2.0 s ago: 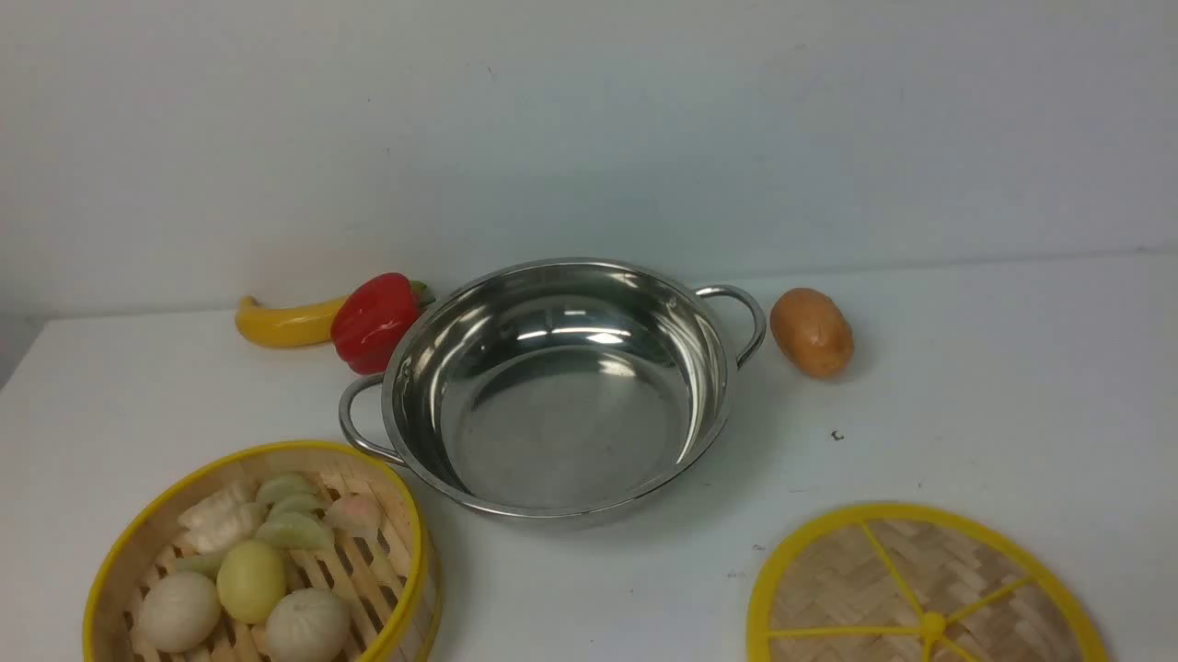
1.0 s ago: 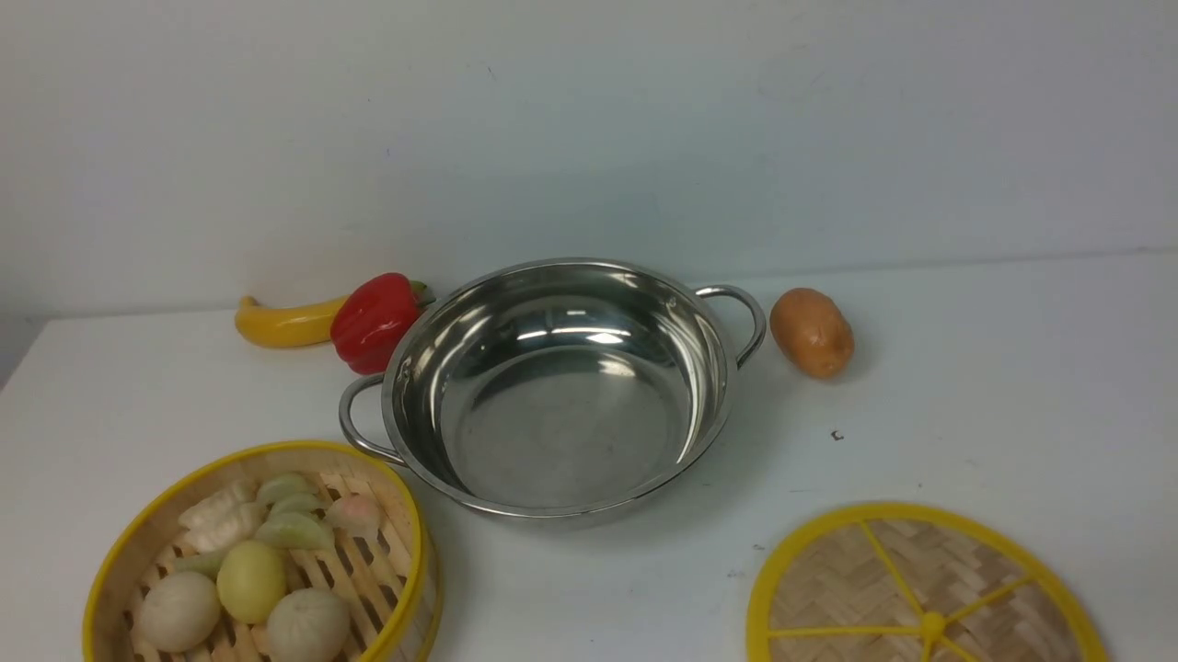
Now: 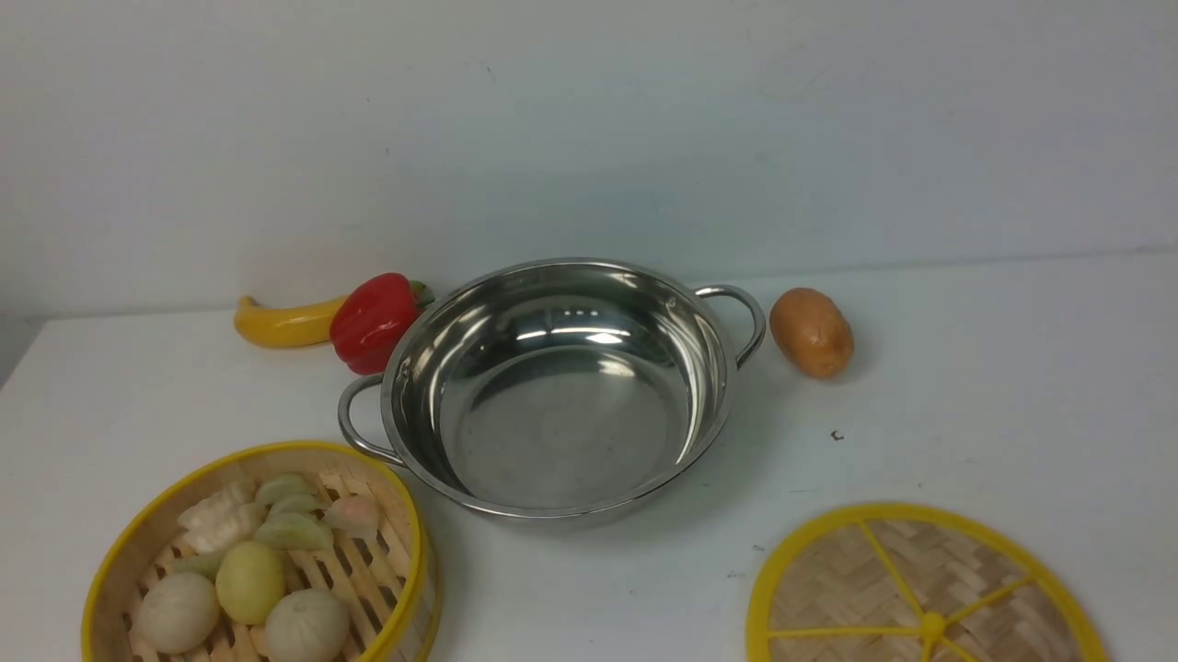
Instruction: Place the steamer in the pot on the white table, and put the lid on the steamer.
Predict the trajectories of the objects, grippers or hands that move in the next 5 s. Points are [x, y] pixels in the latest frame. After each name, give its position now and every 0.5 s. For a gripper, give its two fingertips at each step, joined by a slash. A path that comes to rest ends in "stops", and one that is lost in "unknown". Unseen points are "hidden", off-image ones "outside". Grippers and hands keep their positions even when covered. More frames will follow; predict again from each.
yellow-rimmed bamboo steamer with dumplings: [261, 583] [261, 583] [261, 583] [261, 583] [261, 583] [261, 583] [230, 597] [238, 468] [474, 341] [567, 333] [559, 349]
robot's left gripper: outside outside [74, 352]/[125, 339] outside [13, 545]/[63, 537] [55, 578]/[101, 571] [92, 597]/[102, 594] [25, 416]/[36, 414] [380, 259]/[389, 260] [462, 277]/[470, 278] [458, 283]/[466, 284]
robot's right gripper: outside outside outside [1154, 489]/outside [1157, 510]/outside [1155, 515]/outside [1148, 521]/outside [1140, 541]/outside [1128, 552]/[1172, 546] [1113, 555]/[1156, 550] [1113, 555]/[1156, 551]

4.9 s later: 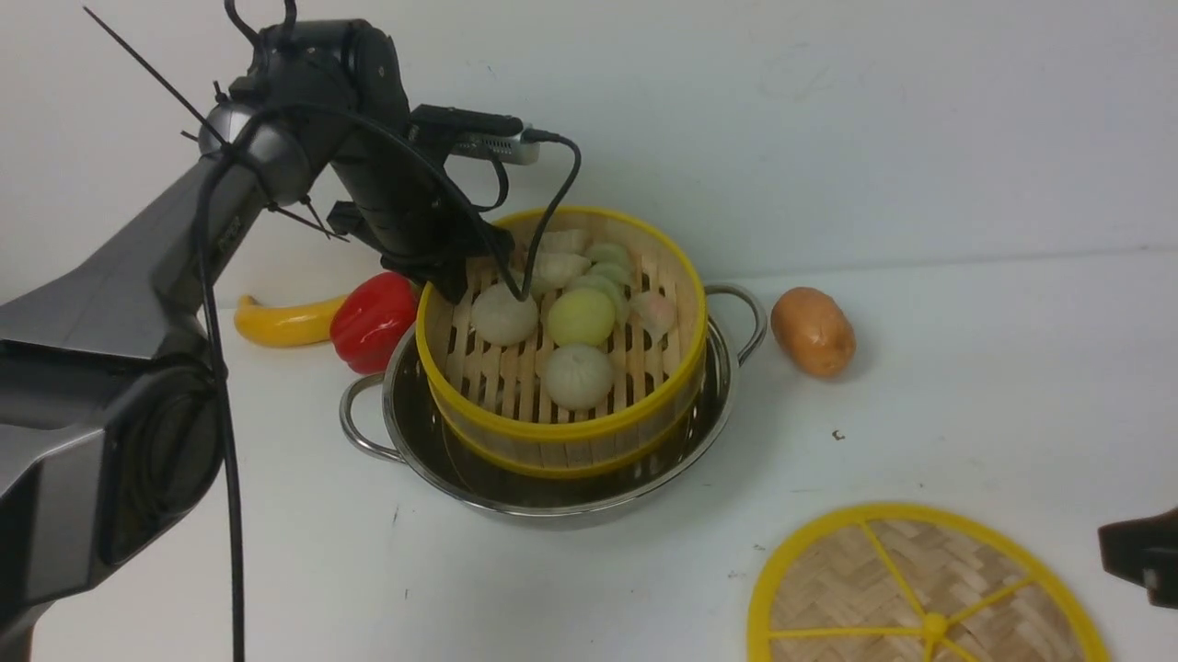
yellow-rimmed bamboo steamer with dumplings: [561, 342] [550, 375] [555, 381] stops
woven lid with yellow spokes: [930, 636] [930, 636] [930, 636] [930, 636] [930, 636] [937, 633] [918, 530] [576, 261] [574, 368] [563, 368] [560, 366]
robot's left gripper: [459, 279]/[467, 280] [448, 314]/[456, 315] [458, 338]/[466, 339] [443, 291]/[492, 296] outside outside outside outside outside stops
robot's right gripper: [1113, 555]/[1156, 551] [1113, 555]/[1156, 551] [1113, 558]/[1157, 554] [1114, 558]/[1157, 552] [979, 592]/[1018, 581] [923, 622]/[960, 605] [909, 504]/[928, 496] [584, 217]/[602, 210] [566, 337]/[582, 327] [552, 334]/[566, 324] [545, 330]/[559, 320]

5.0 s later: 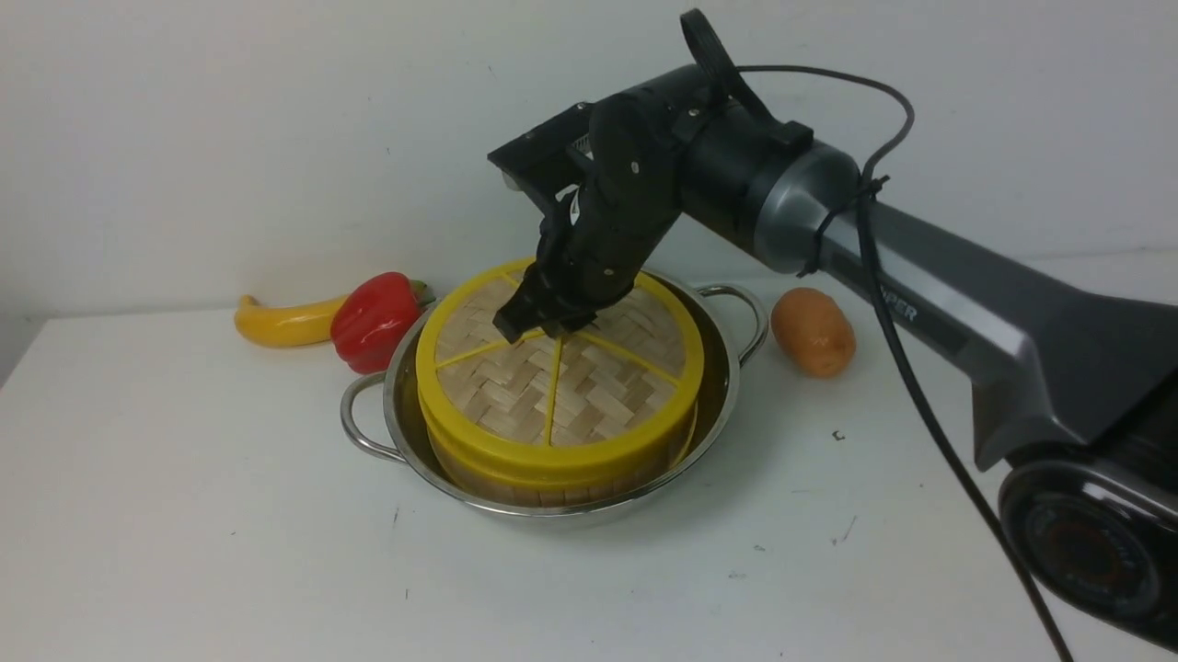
robot's right gripper: [545, 330]/[559, 320] [540, 331]/[554, 321] [530, 334]/[544, 324] [529, 337]/[542, 326] [526, 341]/[552, 322] [621, 41]/[687, 9] [1100, 126]/[1100, 126] outside outside outside outside

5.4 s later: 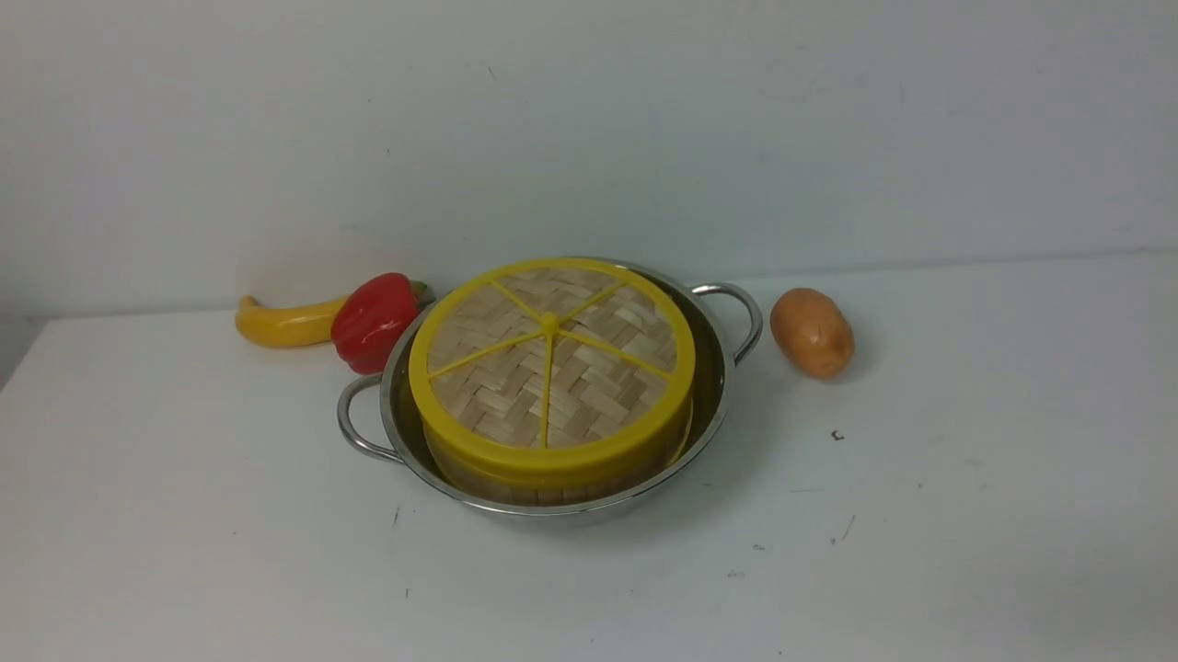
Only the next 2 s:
robot's left gripper: outside outside outside/[25, 660] stops

